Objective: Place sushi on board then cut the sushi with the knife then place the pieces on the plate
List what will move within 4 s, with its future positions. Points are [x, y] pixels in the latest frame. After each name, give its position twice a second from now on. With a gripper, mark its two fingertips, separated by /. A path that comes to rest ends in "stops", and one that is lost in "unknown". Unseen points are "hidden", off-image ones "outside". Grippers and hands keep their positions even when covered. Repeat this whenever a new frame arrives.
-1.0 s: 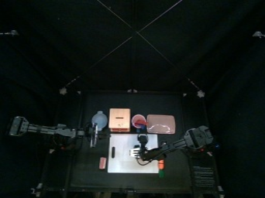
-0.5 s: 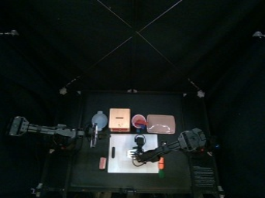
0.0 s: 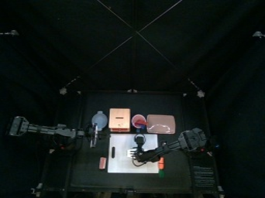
robot's left gripper: [108, 136]/[108, 136] [108, 136]/[108, 136] [108, 136]/[108, 136] [108, 134]/[108, 134] [108, 131]/[108, 131] stops
robot's right gripper: [131, 152]/[139, 152] [127, 153]/[134, 149] [131, 140]/[137, 132] [144, 128]/[146, 119] [146, 128]/[147, 119] [144, 125]/[144, 117] [143, 124]/[143, 116] stops

